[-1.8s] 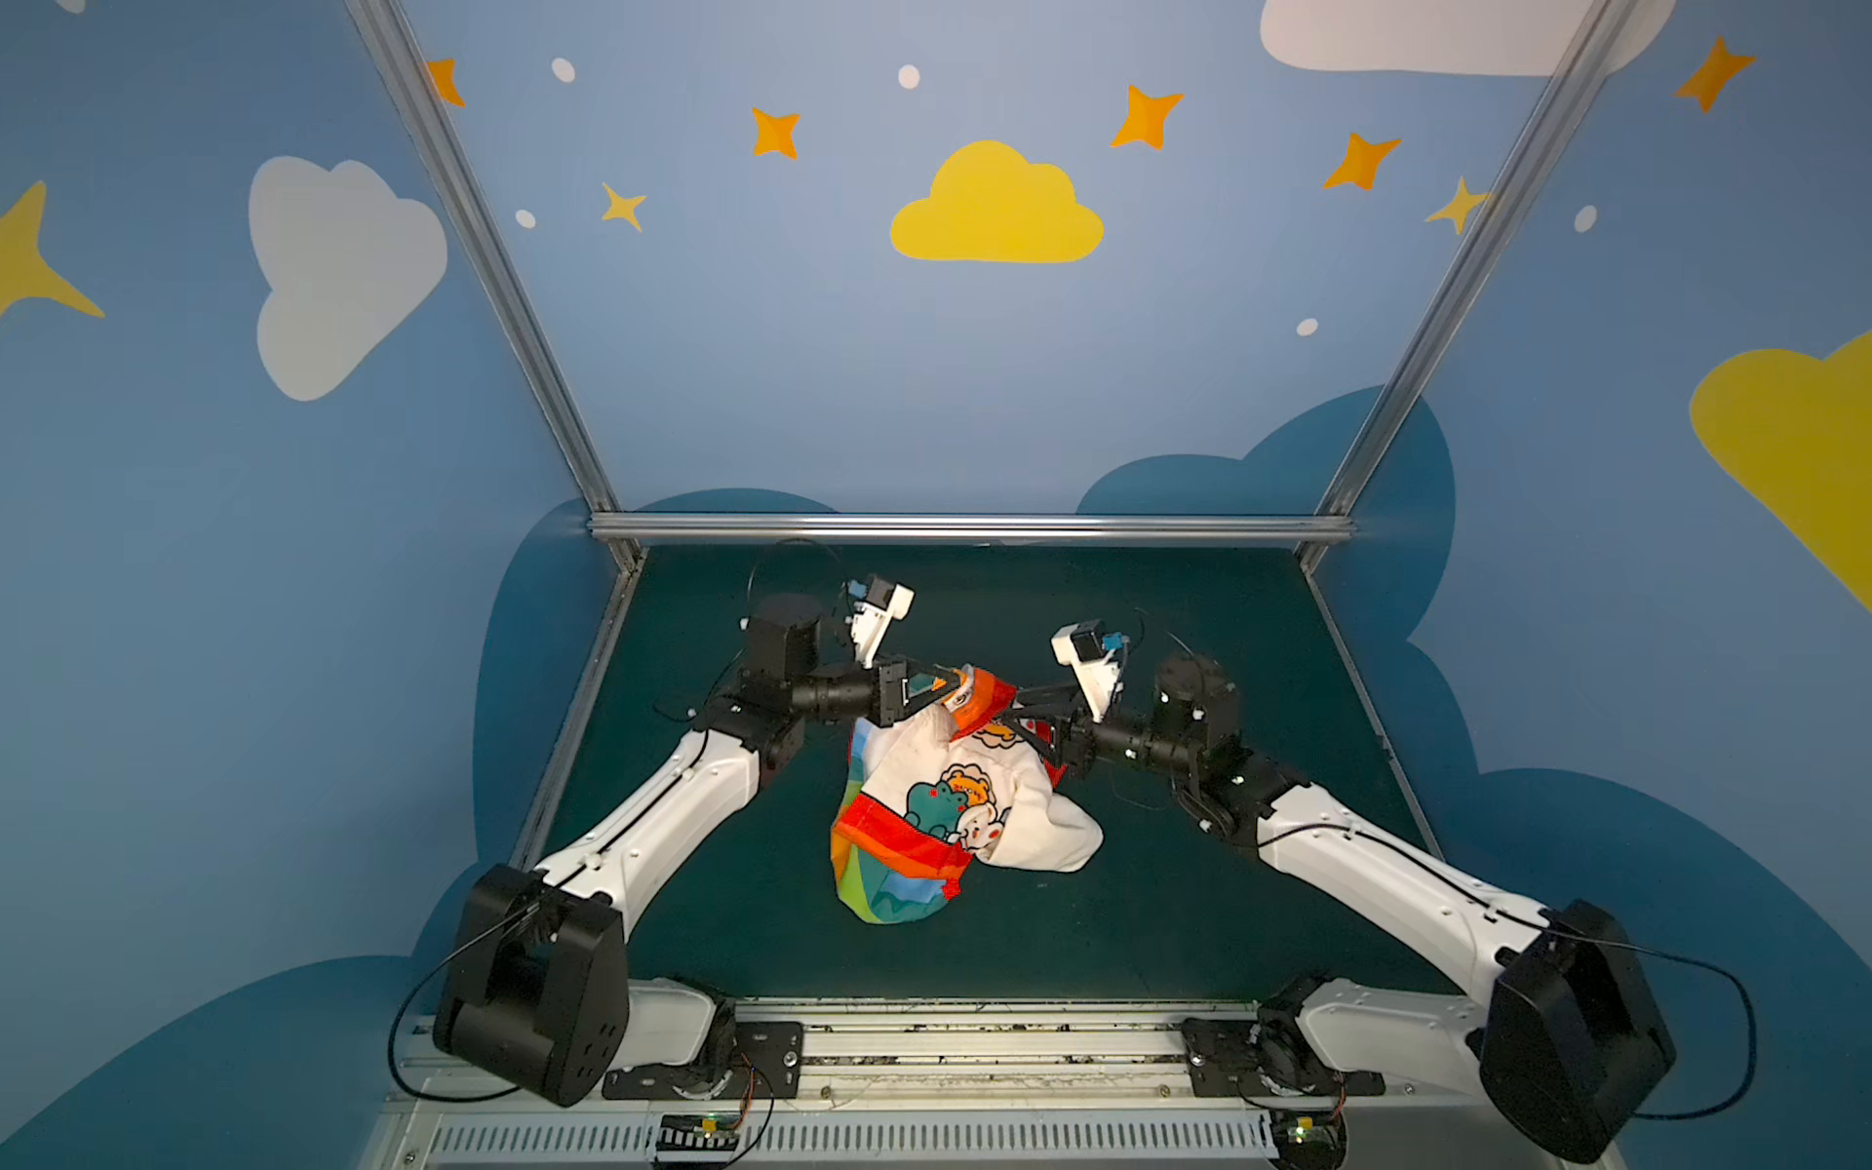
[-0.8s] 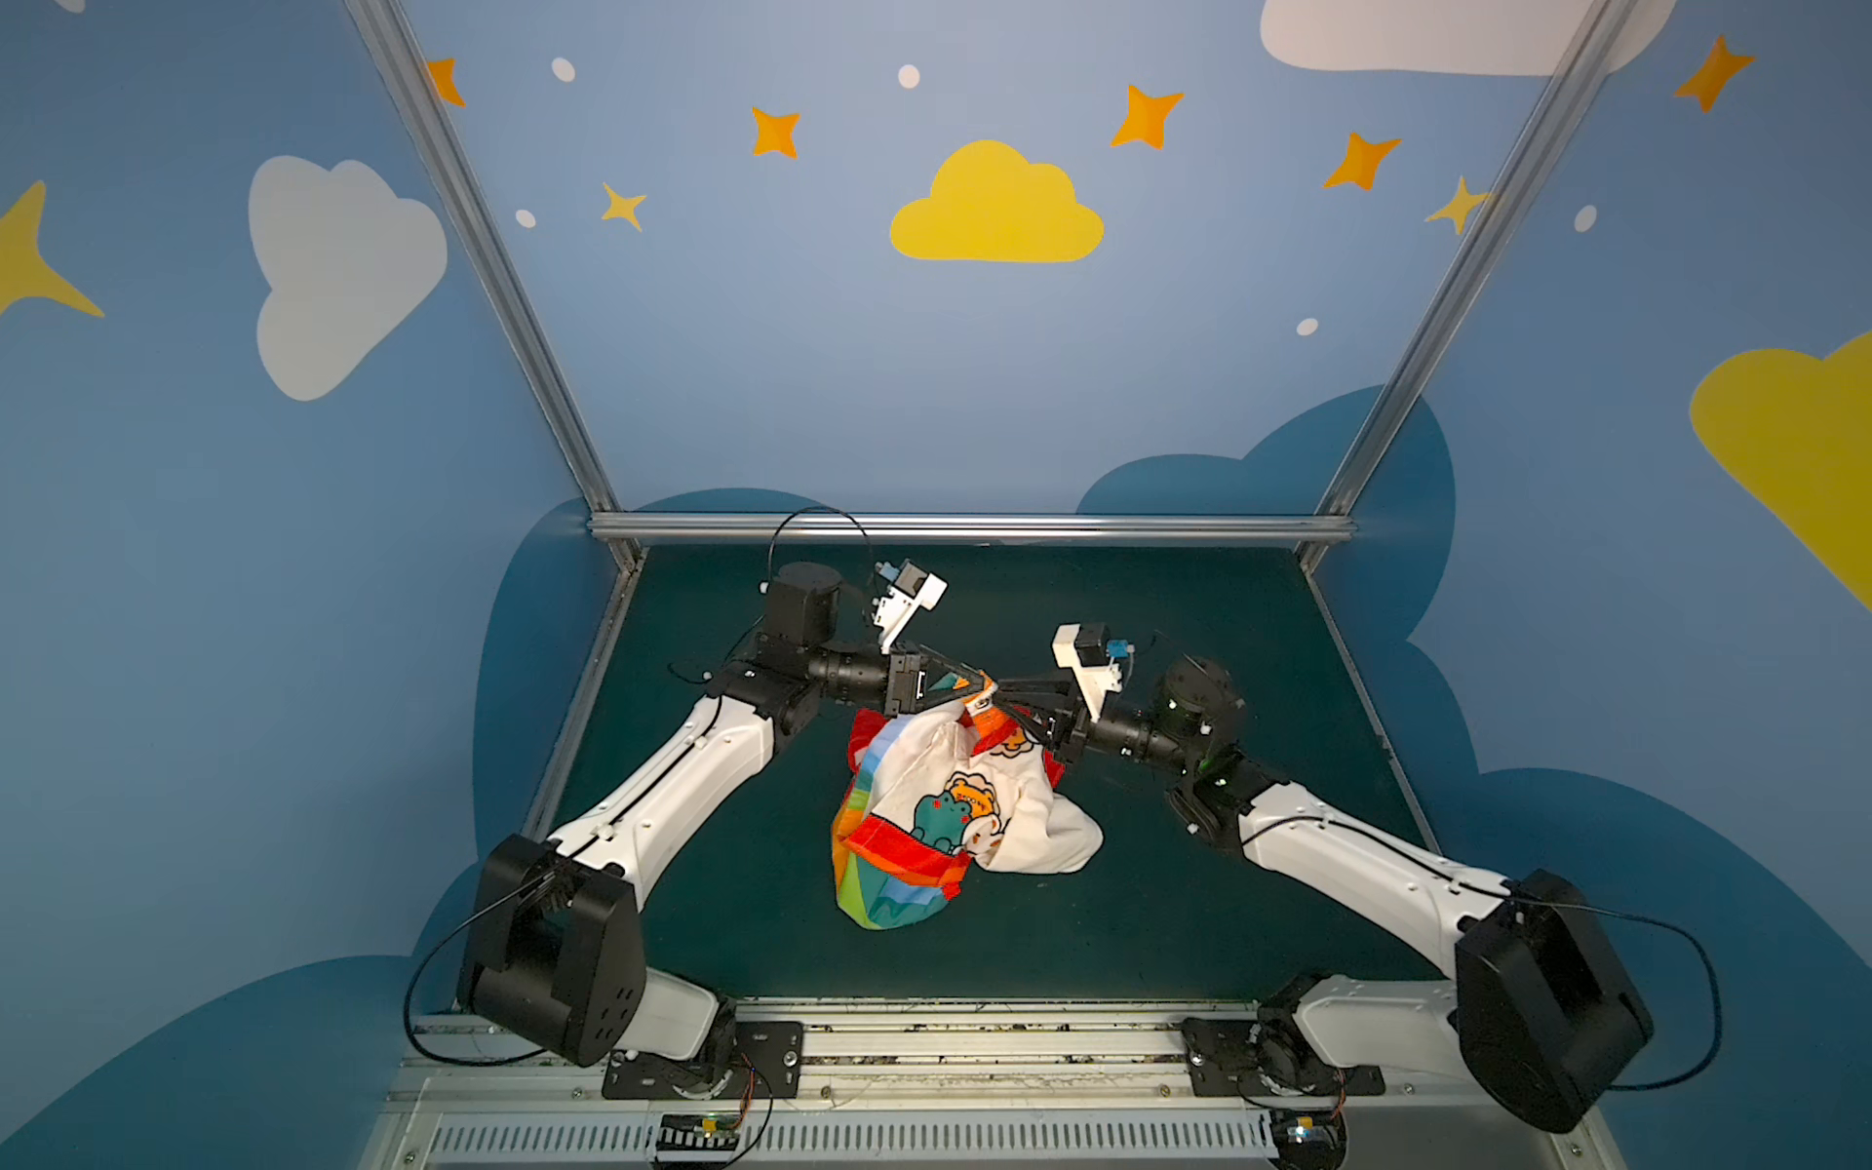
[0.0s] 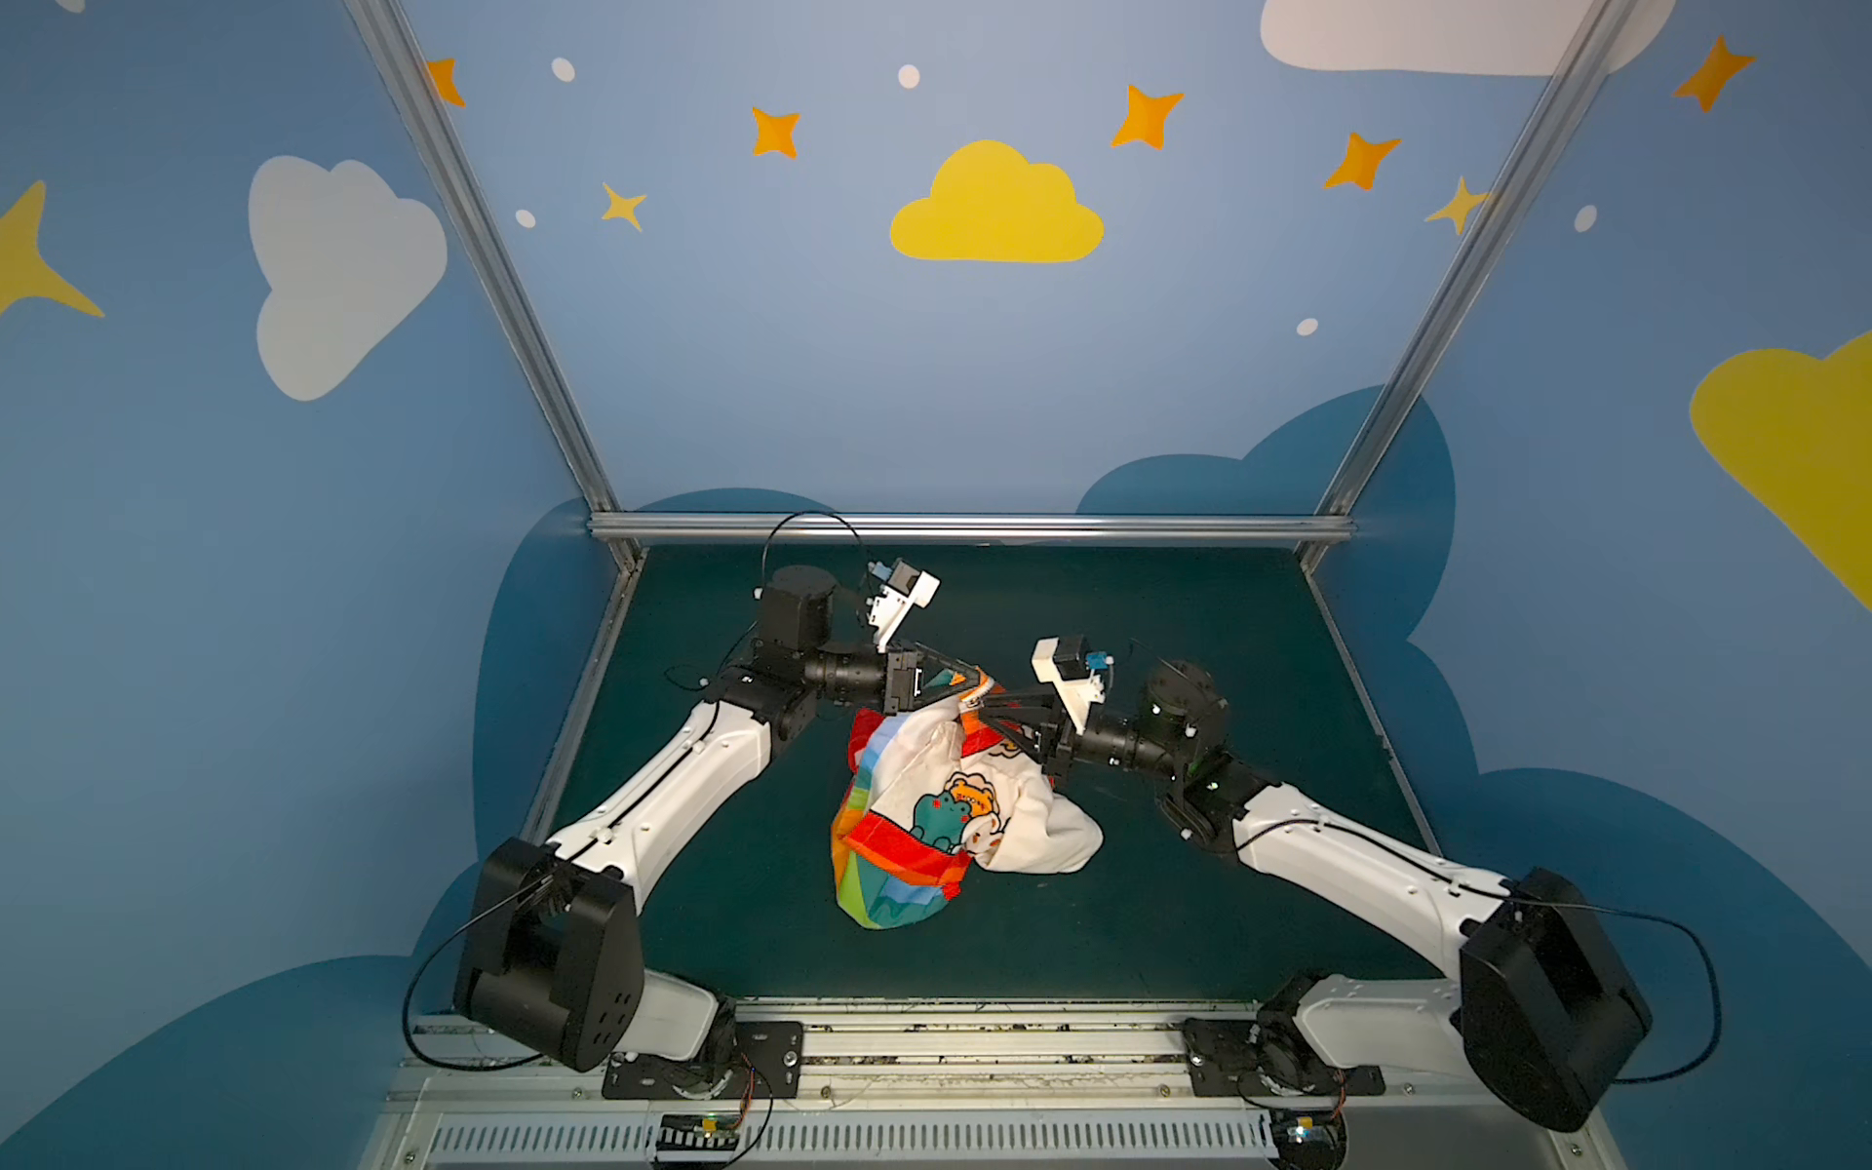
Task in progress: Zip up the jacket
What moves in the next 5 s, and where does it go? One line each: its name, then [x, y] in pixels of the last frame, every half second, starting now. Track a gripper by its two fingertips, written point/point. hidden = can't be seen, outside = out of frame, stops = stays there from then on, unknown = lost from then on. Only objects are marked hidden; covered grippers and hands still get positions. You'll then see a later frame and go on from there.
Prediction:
left gripper: [983, 676]/[983, 682] [971, 682]/[971, 687] [970, 684]/[970, 689] [962, 694]/[962, 700] [953, 705]/[953, 711] [947, 712]/[947, 718] [943, 717]/[943, 723] [913, 746]/[913, 752] [892, 755]/[892, 760] stops
right gripper: [983, 696]/[977, 717] [994, 687]/[980, 725] [976, 746]/[960, 774] [985, 717]/[976, 752] [988, 693]/[987, 739] [976, 702]/[972, 746] [964, 712]/[957, 750] [997, 725]/[989, 755] [968, 772]/[956, 804] [945, 793]/[933, 822] [924, 810]/[918, 831]

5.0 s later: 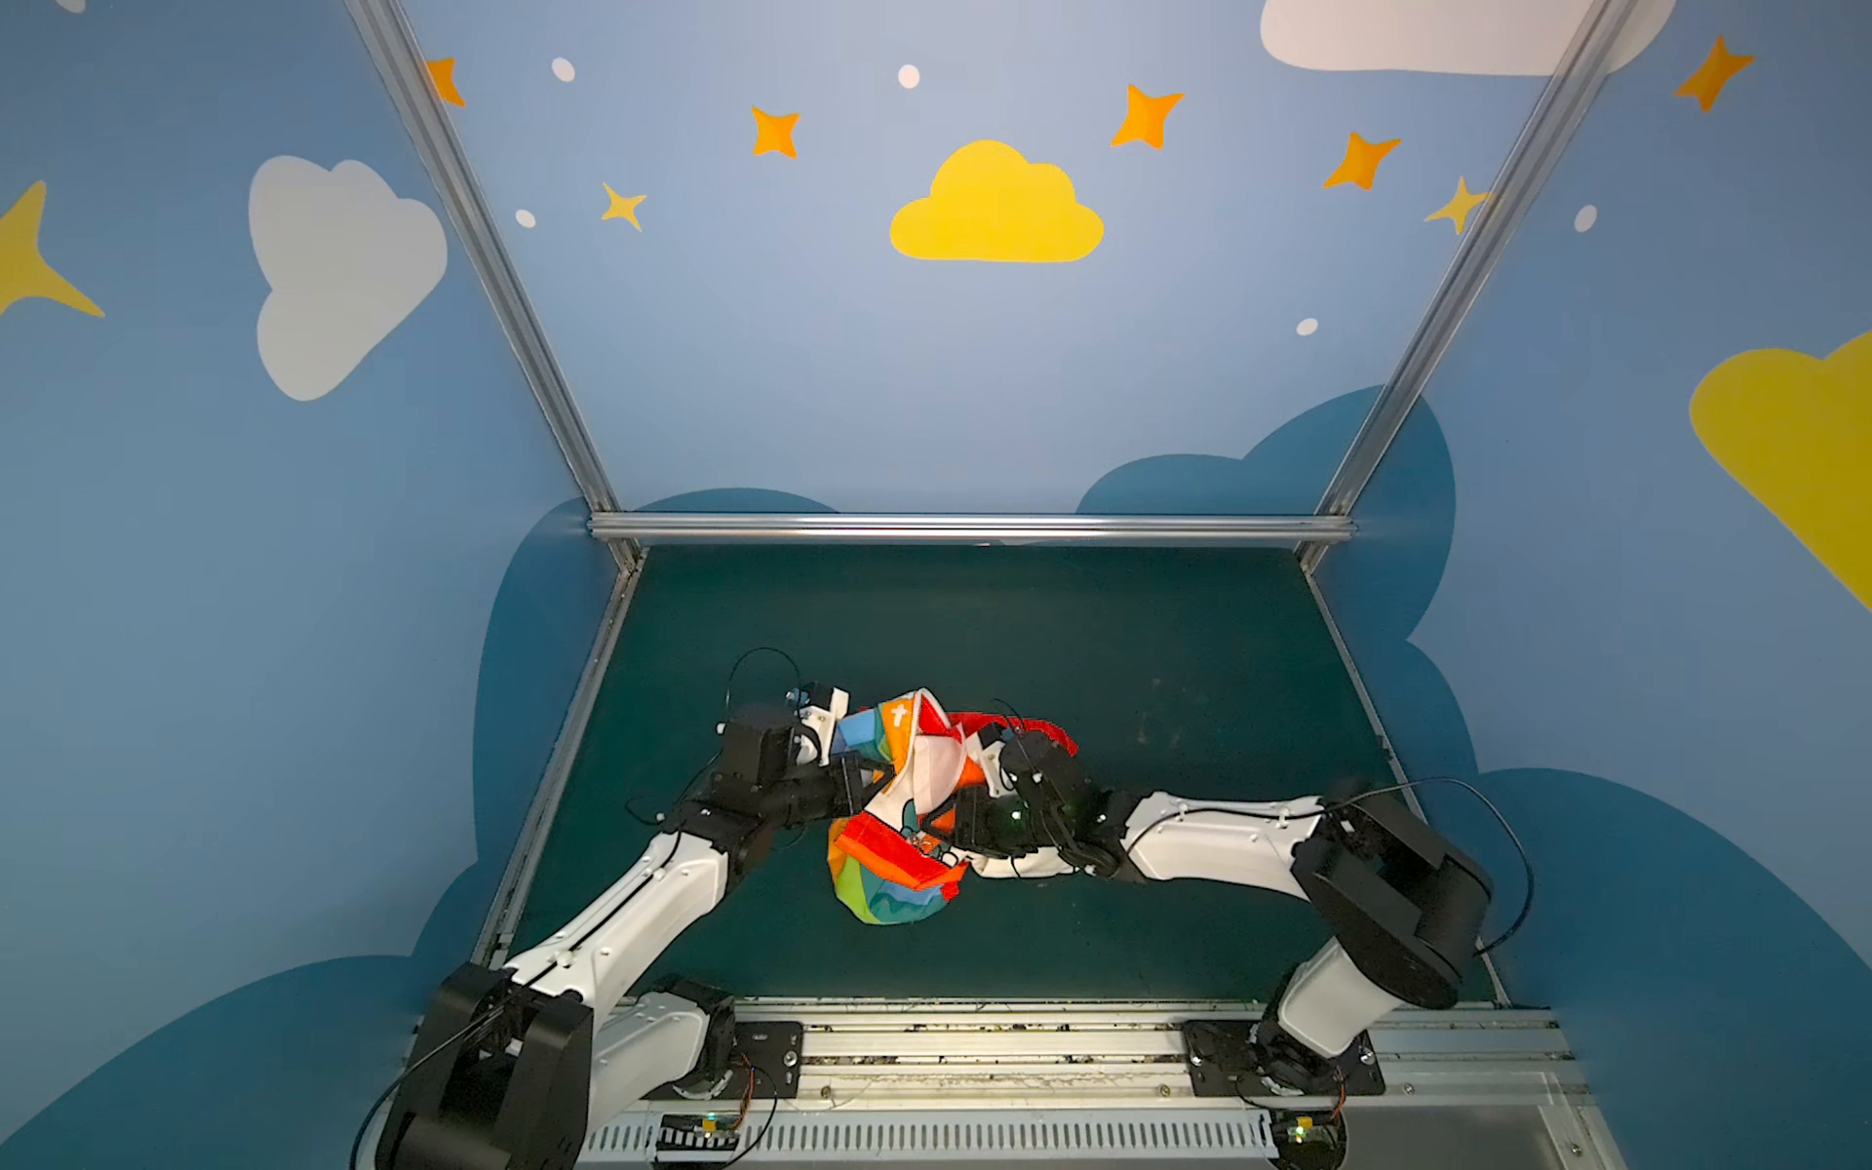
left gripper: [892, 769]/[892, 775] [897, 762]/[897, 768] [900, 751]/[901, 757] [897, 733]/[898, 739] [894, 715]/[896, 721] [894, 710]/[897, 716] [901, 713]/[904, 719] [900, 712]/[903, 718] [898, 706]/[901, 711] stops
right gripper: [924, 810]/[918, 831] [923, 818]/[921, 831] [925, 816]/[925, 824] [926, 785]/[926, 793] [927, 755]/[927, 761] [931, 737]/[931, 743] [931, 730]/[931, 736] stops

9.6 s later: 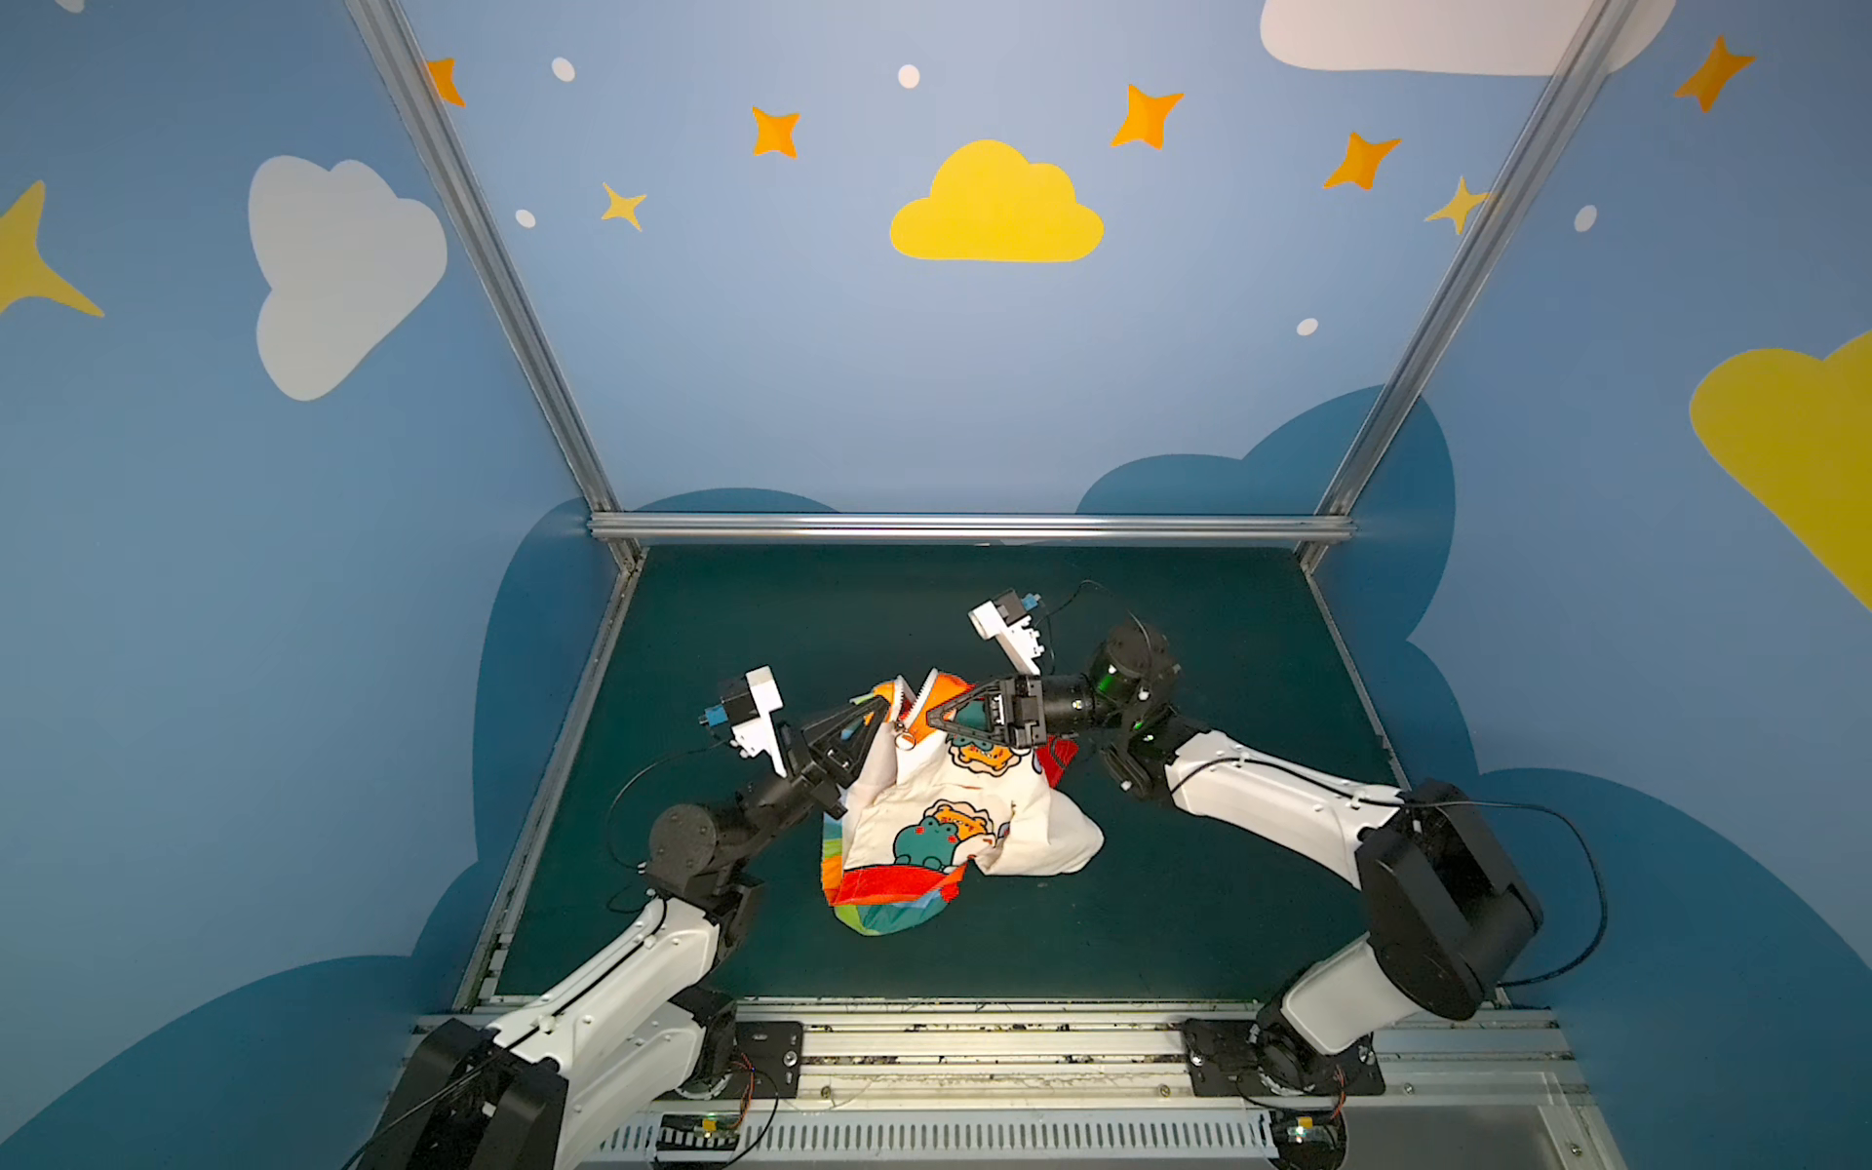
left gripper: [886, 699]/[889, 705] [886, 699]/[889, 705] [886, 699]/[889, 705] [886, 698]/[889, 704] [884, 694]/[887, 700] [890, 695]/[893, 701] [914, 701]/[917, 707] [959, 722]/[959, 728] stops
right gripper: [924, 714]/[924, 720] [924, 711]/[924, 716] [924, 707]/[924, 713] [924, 704]/[924, 710] [922, 698]/[922, 704] [921, 688]/[921, 693] [944, 685]/[944, 691] [976, 715]/[976, 722] [993, 734]/[990, 747] [1027, 752]/[1015, 779] [1033, 766]/[1002, 814]

